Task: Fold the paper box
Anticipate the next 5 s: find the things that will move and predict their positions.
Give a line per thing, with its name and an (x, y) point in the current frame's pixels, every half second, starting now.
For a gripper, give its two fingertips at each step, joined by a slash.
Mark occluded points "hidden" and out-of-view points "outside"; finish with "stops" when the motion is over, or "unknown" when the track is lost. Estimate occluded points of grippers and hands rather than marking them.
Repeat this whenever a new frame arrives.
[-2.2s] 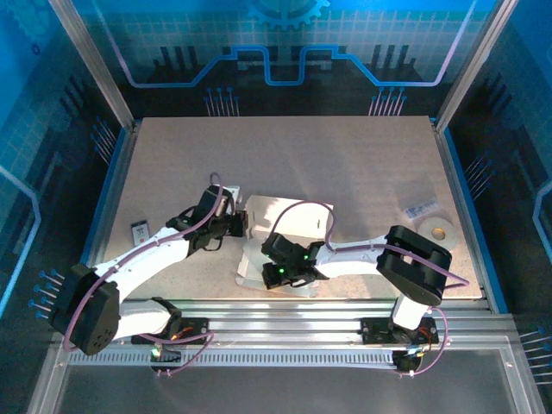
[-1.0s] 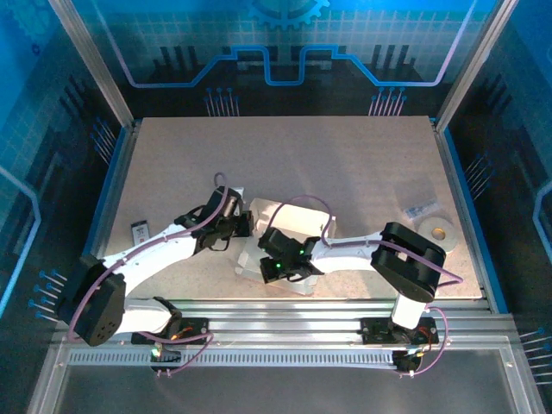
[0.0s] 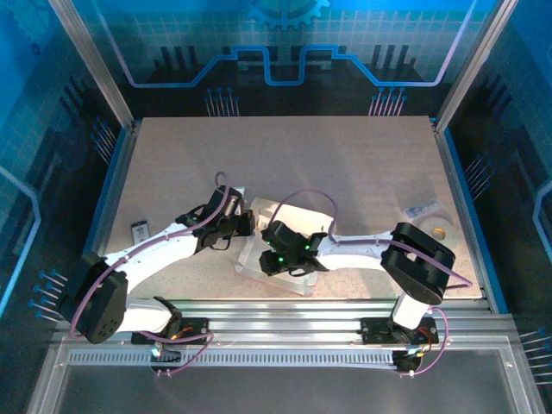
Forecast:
robot's left gripper: (251, 223)/(252, 223) (253, 224)/(253, 224) (253, 224)/(254, 224) (253, 224)/(254, 224) (253, 224)/(254, 224) (253, 225)/(253, 225) (252, 225)/(253, 225) (240, 238)/(246, 238) (237, 225)/(244, 224) (245, 216)/(254, 217) (253, 213)/(262, 215)
robot's right gripper: (264, 264)/(268, 263) (270, 243)/(276, 241) (275, 186)/(284, 183) (268, 194)/(277, 192) (265, 199)/(274, 196) (263, 208)/(275, 204) stops

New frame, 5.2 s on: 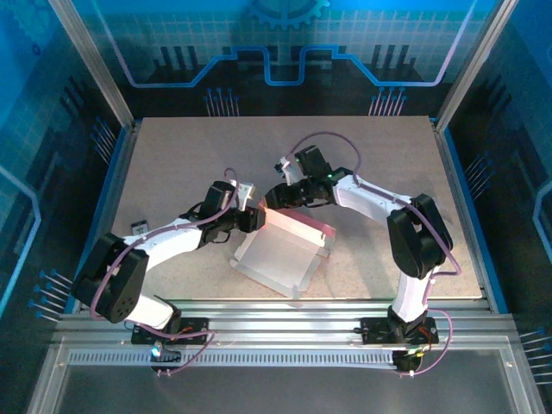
pink and white paper box: (284, 248) (281, 250) (285, 248) (283, 248) (269, 239) (261, 242) stops
robot's left gripper: (255, 213)/(265, 216) (260, 209)/(267, 211) (262, 209)/(264, 209) (258, 206)/(259, 207) (233, 211)/(234, 211) (218, 223)/(220, 223) stops
robot's right gripper: (266, 204)/(273, 203) (266, 203)/(272, 203) (266, 202)/(272, 202) (266, 201)/(273, 201) (285, 188)/(299, 189) (306, 218)/(318, 219) (289, 230)/(299, 231) (285, 227)/(294, 229) (290, 222)/(299, 224) (291, 224)/(301, 226) (287, 222)/(296, 224)

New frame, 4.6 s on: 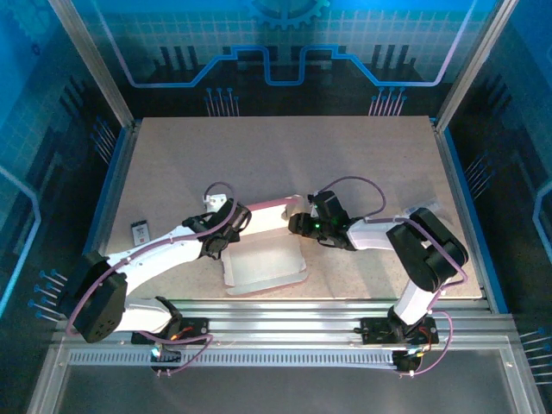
robot's left gripper: (220, 227)/(222, 227) (220, 227)/(222, 227) (220, 227)/(223, 227) (220, 227)/(223, 227) (221, 228)/(223, 227) (222, 228)/(224, 227) (222, 228)/(225, 228) (223, 229)/(225, 228) (220, 228)/(223, 228) (220, 231)/(225, 230) (219, 233)/(236, 231)
robot's right gripper: (291, 224)/(300, 226) (287, 222)/(296, 224) (278, 226)/(287, 227) (278, 223)/(287, 225) (285, 229)/(295, 229) (307, 223)/(320, 221) (302, 205)/(314, 203) (300, 209)/(304, 208) (294, 217)/(295, 216) stops

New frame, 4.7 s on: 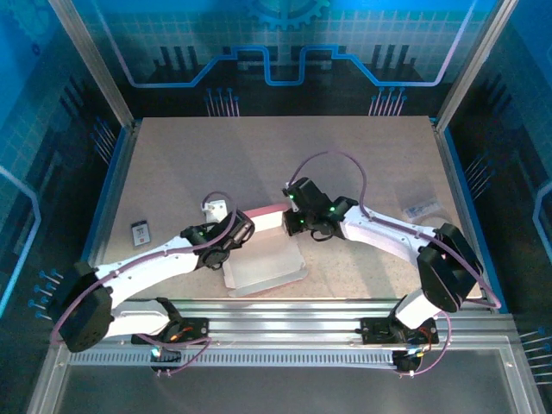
pink and white paper box: (262, 249) (264, 251) (266, 253) (266, 253) (264, 256) (263, 259) (263, 261) (260, 261) stops
robot's left gripper: (219, 231)/(226, 230) (220, 240)/(244, 239) (223, 248)/(252, 252) (215, 253)/(244, 252) (221, 220)/(250, 214) (242, 209)/(269, 206) (251, 209)/(276, 206) stops
robot's right gripper: (290, 219)/(291, 219) (289, 216)/(290, 216) (287, 215)/(288, 214) (290, 212)/(291, 212) (287, 216)/(289, 214) (286, 220)/(288, 219) (285, 223)/(288, 221) (283, 224)/(286, 223) (281, 228)/(284, 227) (280, 229)/(283, 227) (280, 230)/(288, 226)

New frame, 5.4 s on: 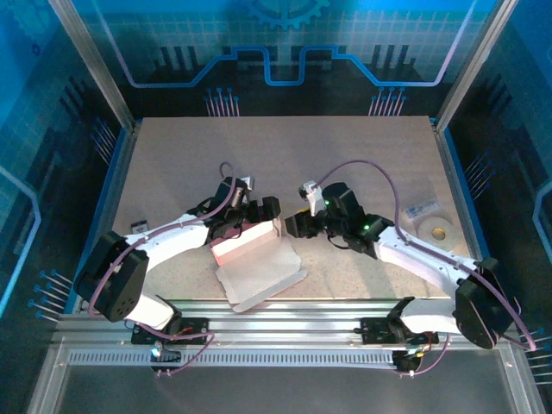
pink and white paper box: (258, 261) (258, 261) (258, 261) (258, 260) (258, 257) (259, 256) (258, 253) stops
robot's right gripper: (286, 221)/(297, 215) (289, 230)/(295, 224) (275, 228)/(279, 223) (273, 222)/(277, 217) (274, 213)/(275, 212) (277, 210)/(278, 210) (276, 211)/(278, 210) (273, 212)/(278, 209) (275, 213)/(279, 211) (275, 210)/(279, 209) (277, 208)/(278, 208)

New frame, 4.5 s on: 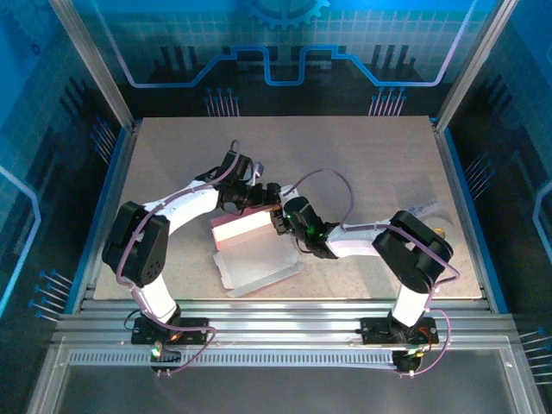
pink and white paper box: (256, 250) (256, 250) (256, 250) (255, 250) (254, 249) (254, 249) (255, 249) (258, 251) (267, 254) (274, 245) (277, 235)
robot's left gripper: (259, 204)/(281, 200) (258, 204)/(280, 199) (258, 202)/(279, 197) (257, 207)/(281, 202) (256, 201)/(281, 200) (262, 188)/(285, 196) (267, 202)/(286, 215) (268, 204)/(280, 213) (271, 206)/(278, 211) (256, 194)/(265, 193) (241, 209)/(247, 203)
robot's right gripper: (275, 210)/(279, 209) (277, 208)/(278, 208) (277, 207)/(279, 207) (276, 221)/(293, 214) (297, 222)/(321, 213) (310, 236)/(335, 225) (315, 244)/(339, 232) (315, 244)/(340, 233) (319, 240)/(345, 233) (328, 238)/(352, 237) (324, 241)/(341, 241)

